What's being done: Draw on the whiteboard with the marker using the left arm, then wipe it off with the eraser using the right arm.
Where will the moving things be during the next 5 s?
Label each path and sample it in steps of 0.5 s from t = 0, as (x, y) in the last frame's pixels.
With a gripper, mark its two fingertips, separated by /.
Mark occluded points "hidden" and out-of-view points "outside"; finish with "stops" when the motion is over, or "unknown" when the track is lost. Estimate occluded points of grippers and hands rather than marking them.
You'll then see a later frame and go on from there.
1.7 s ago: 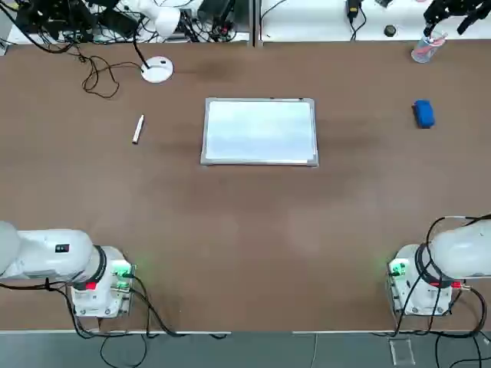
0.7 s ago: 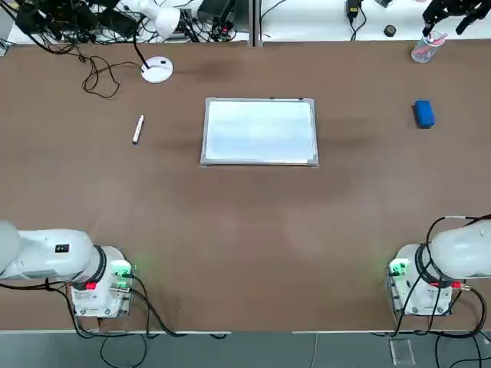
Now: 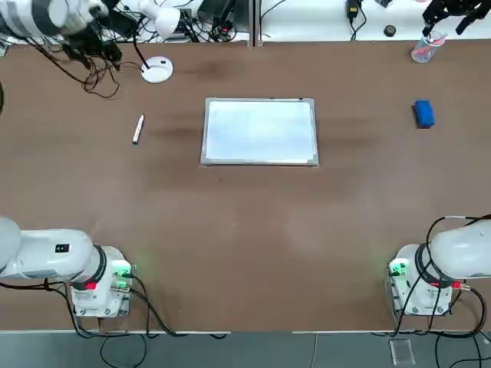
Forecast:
white marker: (138, 130) (138, 130) (138, 130) (138, 130) (138, 130) (138, 130) (138, 130) (139, 130) (137, 127) (157, 109) (186, 103)
left gripper: (89, 67)/(118, 67) (102, 86)/(127, 86) (115, 104)/(137, 104) (126, 121)/(145, 121) (131, 129)/(147, 129) (133, 130)/(146, 130) (136, 130)/(143, 131) (136, 130)/(142, 130) (134, 126)/(141, 127) (153, 109)/(160, 108) (183, 104)/(189, 101)

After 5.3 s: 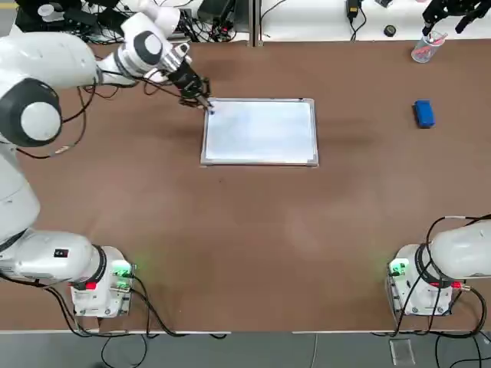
white marker: (205, 103) (236, 98) (252, 99) (265, 102) (274, 105) (278, 108) (282, 112) (282, 118) (282, 121) stops
left gripper: (203, 105)/(208, 100) (234, 101)/(239, 95) (251, 102)/(254, 96) (263, 105)/(266, 99) (272, 108)/(274, 101) (277, 111)/(279, 105) (280, 115)/(282, 109) (281, 120)/(283, 115) (280, 123)/(282, 118) stops

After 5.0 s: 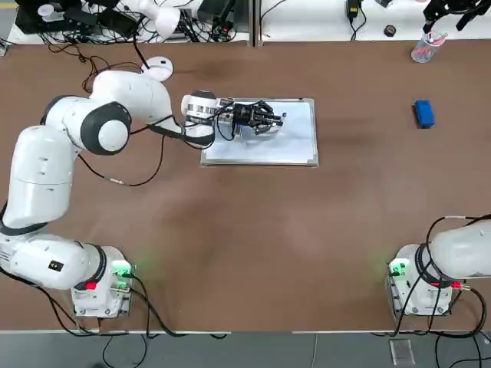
white marker: (281, 122) (278, 119) (275, 117) (271, 118) (269, 119) (265, 106) (260, 91) (240, 76) (209, 77) (175, 78) (152, 82)
left gripper: (279, 125)/(282, 119) (276, 122)/(279, 116) (273, 119)/(276, 114) (269, 121)/(272, 115) (267, 121)/(270, 116) (263, 109)/(266, 103) (258, 93)/(261, 88) (238, 78)/(242, 73) (206, 78)/(212, 74) (172, 78)/(179, 77) (148, 81)/(155, 81)
right gripper: (426, 32)/(459, 30) (426, 32)/(459, 30) (426, 32)/(459, 30) (426, 32)/(459, 30) (426, 32)/(459, 30) (426, 32)/(459, 30) (426, 32)/(459, 30) (430, 34)/(463, 31) (452, 40)/(483, 34) (466, 49)/(489, 44) (457, 64)/(483, 61)

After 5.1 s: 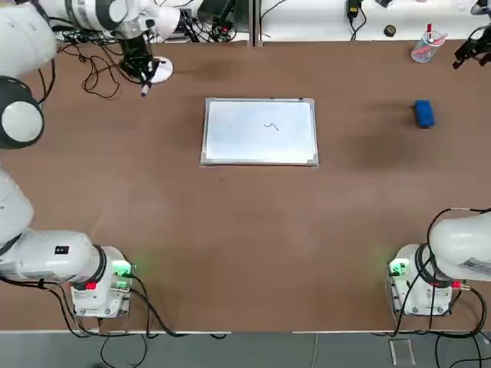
white marker: (147, 83) (144, 104) (141, 119) (140, 123) (139, 125) stops
left gripper: (143, 81)/(150, 82) (140, 103)/(147, 104) (138, 118)/(145, 119) (136, 123)/(144, 124) (135, 125)/(144, 126) (134, 127)/(144, 128) (121, 105)/(140, 107) (108, 84)/(135, 86) (88, 69)/(118, 71) (67, 54)/(100, 56) (62, 52)/(96, 53)
right gripper: (455, 67)/(482, 64) (443, 74)/(468, 71) (433, 86)/(456, 82) (428, 94)/(449, 89) (423, 100)/(443, 96) (419, 106)/(437, 102) (417, 107)/(435, 104) (416, 109)/(434, 107) stops

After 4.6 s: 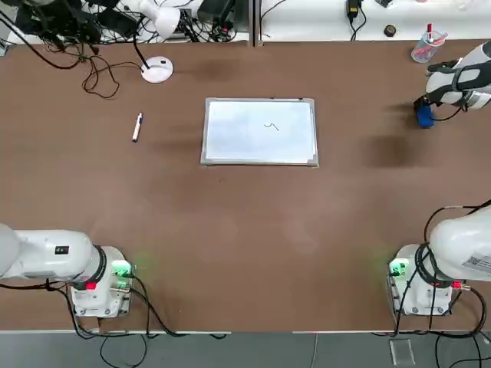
blue eraser: (423, 113) (423, 113) (423, 113) (424, 113) (425, 113) (425, 113) (420, 108) (402, 97) (380, 84) (343, 85) (311, 93)
right gripper: (414, 110)/(433, 108) (414, 111)/(433, 109) (414, 112)/(433, 109) (415, 112)/(433, 110) (415, 112)/(433, 109) (416, 111)/(433, 109) (411, 106)/(427, 104) (394, 95)/(410, 92) (371, 81)/(387, 79) (335, 81)/(352, 80) (303, 89)/(320, 88)

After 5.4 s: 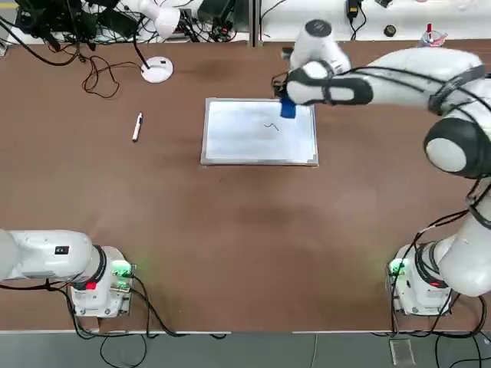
blue eraser: (288, 105) (293, 113) (293, 119) (287, 126) (283, 129) (276, 131) (265, 132) (255, 133) (252, 132) (264, 120) (281, 109)
right gripper: (280, 100)/(297, 100) (285, 108)/(302, 108) (285, 114)/(302, 114) (279, 121)/(296, 121) (275, 125)/(291, 125) (268, 127)/(284, 127) (258, 127)/(274, 129) (247, 128)/(263, 130) (244, 127)/(260, 130) (256, 116)/(272, 118) (273, 104)/(289, 105)

